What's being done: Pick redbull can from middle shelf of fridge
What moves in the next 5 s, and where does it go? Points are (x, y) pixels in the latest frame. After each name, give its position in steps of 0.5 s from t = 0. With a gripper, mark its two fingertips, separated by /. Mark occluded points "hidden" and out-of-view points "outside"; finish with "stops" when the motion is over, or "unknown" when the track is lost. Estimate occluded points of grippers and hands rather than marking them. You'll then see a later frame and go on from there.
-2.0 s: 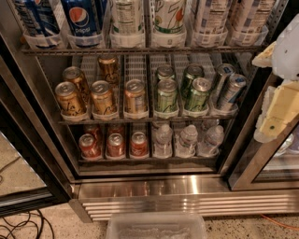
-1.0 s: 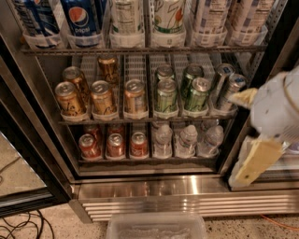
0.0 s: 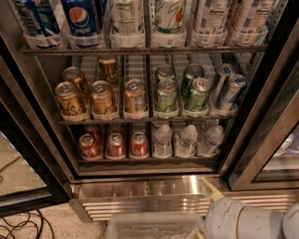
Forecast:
robot gripper: (175, 237)/(202, 178) (164, 230)/(205, 175) (166, 214)/(219, 170) (175, 198)/(234, 164) (182, 188)/(242, 159) (184, 183)/(243, 154) (183, 180)/(242, 152) (176, 167)/(237, 138) (180, 151)/(226, 129) (187, 135)/(219, 123) (192, 126)/(228, 117)

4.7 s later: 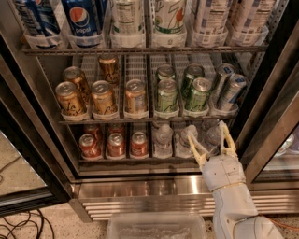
robot gripper: (189, 133)/(221, 122) (194, 122)/(231, 115) (202, 115)/(233, 111) (211, 110)/(231, 108) (215, 107)/(232, 106) (215, 104)/(235, 104) (216, 102)/(238, 101) (215, 101)/(242, 102) (213, 98)/(244, 99) (214, 95)/(245, 96) (216, 87)/(244, 88)

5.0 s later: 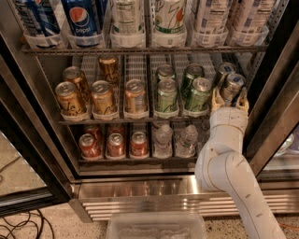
silver and blue Red Bull can: (231, 89) (232, 89) (232, 90) (233, 93) (233, 94) (233, 95) (235, 99) (251, 120) (255, 134) (255, 138) (254, 138)
robot gripper: (216, 87)/(244, 88) (218, 87)/(245, 88) (218, 89)/(245, 89) (218, 91)/(246, 92) (216, 89)/(246, 91) (214, 90)/(246, 91) (213, 97)/(248, 94) (231, 117)/(265, 113) (239, 131)/(268, 125) (239, 134)/(268, 129) (236, 136)/(263, 128)

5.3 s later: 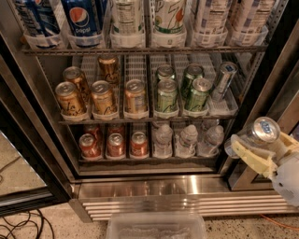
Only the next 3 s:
silver and blue Red Bull can: (252, 137) (254, 143) (249, 150) (241, 153) (235, 151) (230, 149) (216, 140)
robot gripper: (233, 138)/(259, 127) (232, 147)/(252, 127) (226, 160)/(240, 133) (219, 170)/(228, 137) (215, 170)/(220, 135) (210, 170)/(212, 134) (199, 160)/(198, 125)

